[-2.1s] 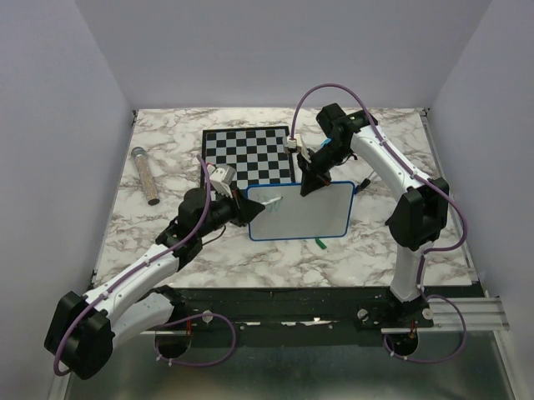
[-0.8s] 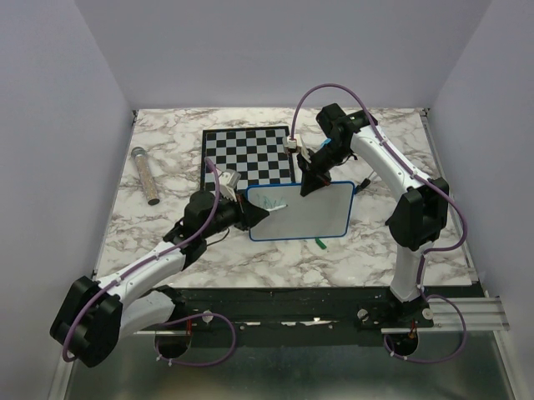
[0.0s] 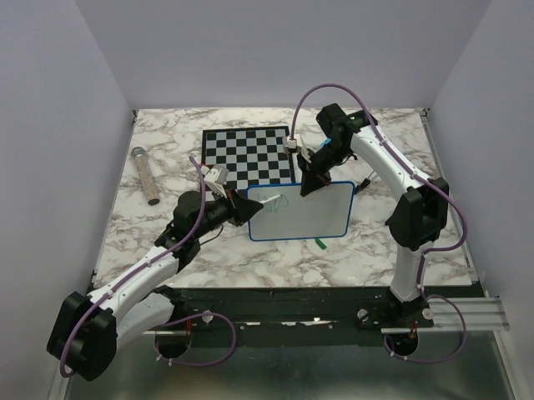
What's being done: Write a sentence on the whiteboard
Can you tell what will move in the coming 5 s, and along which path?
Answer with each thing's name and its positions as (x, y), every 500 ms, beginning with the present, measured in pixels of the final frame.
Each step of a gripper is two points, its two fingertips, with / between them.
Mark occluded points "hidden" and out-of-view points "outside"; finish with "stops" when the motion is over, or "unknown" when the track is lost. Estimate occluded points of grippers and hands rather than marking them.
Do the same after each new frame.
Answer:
white marker pen: (266, 202) (266, 209) (268, 210) (271, 211) (272, 214) (272, 216) (274, 222) (274, 226) (277, 228) (286, 227) (288, 219)
robot's left gripper: (261, 203)/(261, 203) (261, 209)/(261, 210) (262, 216)/(262, 216) (266, 215)/(267, 215) (253, 195)/(254, 195) (253, 208)/(253, 208) (269, 226)/(269, 226) (268, 228)/(268, 228) (270, 230)/(271, 231) (282, 231)/(283, 231) (283, 221)/(284, 221)

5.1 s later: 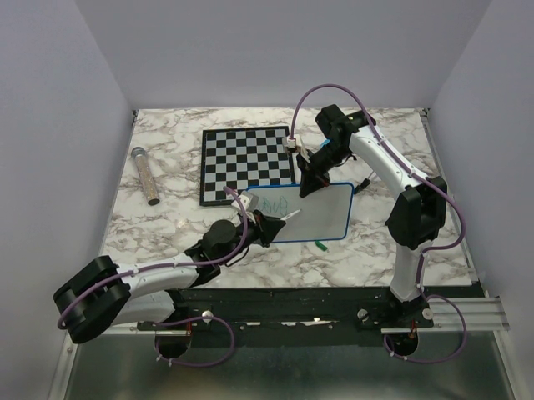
white marker pen: (288, 217) (288, 214) (288, 213) (287, 213) (284, 214) (284, 216) (288, 212) (287, 214) (289, 214) (292, 209) (294, 203)
robot's left gripper: (284, 220)/(284, 220) (285, 217)/(286, 218) (285, 215)/(285, 215) (282, 213)/(283, 214) (278, 216)/(278, 216) (280, 223)/(280, 223) (283, 213)/(283, 213) (282, 214)/(283, 214) (284, 221)/(285, 221) (289, 206)/(289, 206) (291, 200)/(292, 200)

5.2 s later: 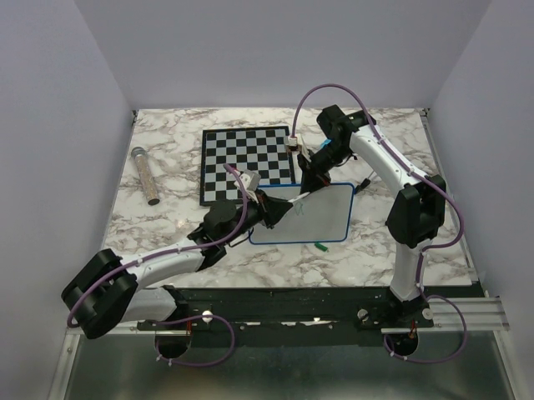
white marker pen: (295, 200) (293, 205) (295, 207) (295, 207) (293, 212) (292, 216) (292, 219) (295, 218) (301, 205) (301, 204) (299, 210)
robot's left gripper: (291, 202)/(291, 202) (288, 208)/(289, 208) (290, 206)/(291, 207) (289, 209)/(290, 209) (288, 211)/(289, 211) (287, 217)/(288, 218) (288, 220)/(288, 221) (290, 220)/(291, 220) (298, 205)/(299, 205) (296, 206)/(297, 206) (294, 211)/(295, 211)

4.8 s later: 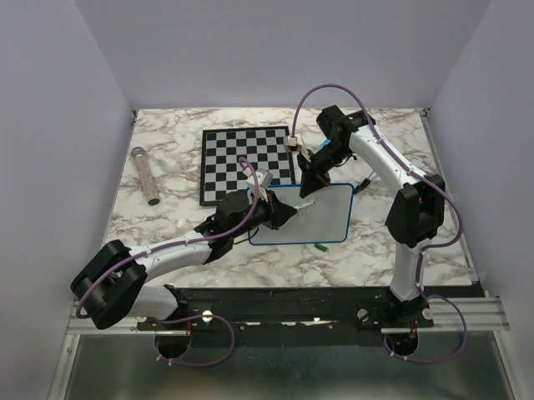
white marker pen: (300, 208) (298, 213) (300, 215) (302, 216) (299, 203) (292, 210) (292, 217) (295, 223) (298, 228) (300, 228) (302, 228)
robot's left gripper: (295, 208)/(295, 208) (293, 214)/(294, 214) (293, 219)/(293, 219) (297, 219)/(297, 219) (296, 205)/(297, 205) (283, 212)/(283, 212) (286, 227)/(286, 227) (287, 228)/(288, 228) (291, 229)/(291, 229) (294, 231)/(294, 232) (297, 232)/(298, 232)

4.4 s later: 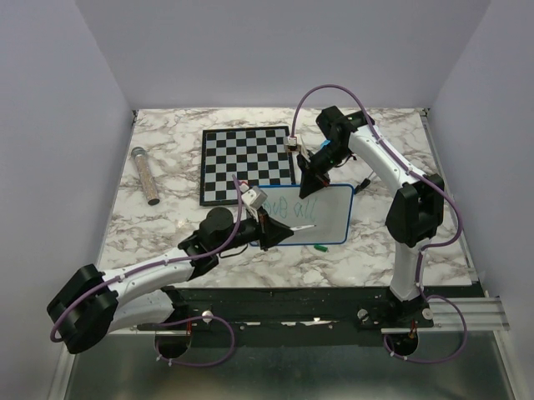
blue-framed whiteboard: (300, 215) (300, 215) (300, 215) (300, 215) (304, 213) (313, 209) (319, 208) stops
white marker pen: (300, 228) (302, 228) (304, 227) (304, 225) (286, 225) (266, 226) (264, 221) stops
robot's left gripper: (293, 230)/(293, 231) (297, 233)/(298, 233) (298, 231)/(299, 232) (304, 225)/(305, 226) (275, 228)/(276, 228) (258, 235)/(258, 235) (260, 225)/(261, 225) stops
robot's right gripper: (300, 196)/(300, 196) (300, 196)/(300, 196) (300, 196)/(300, 196) (300, 196)/(300, 196) (304, 194)/(304, 194) (318, 189)/(318, 189) (323, 187)/(323, 187) stops

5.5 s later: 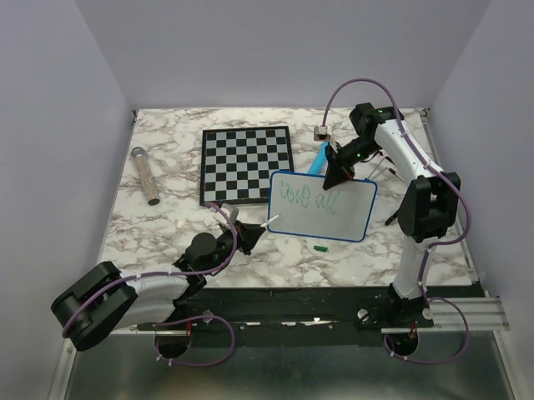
robot's left gripper: (264, 226)/(265, 226) (268, 228)/(268, 228) (263, 226)/(264, 227) (268, 225)/(268, 226) (273, 225)/(274, 226) (275, 226)/(275, 226) (274, 225)/(274, 226) (273, 225)/(273, 226) (270, 226)/(270, 226) stops

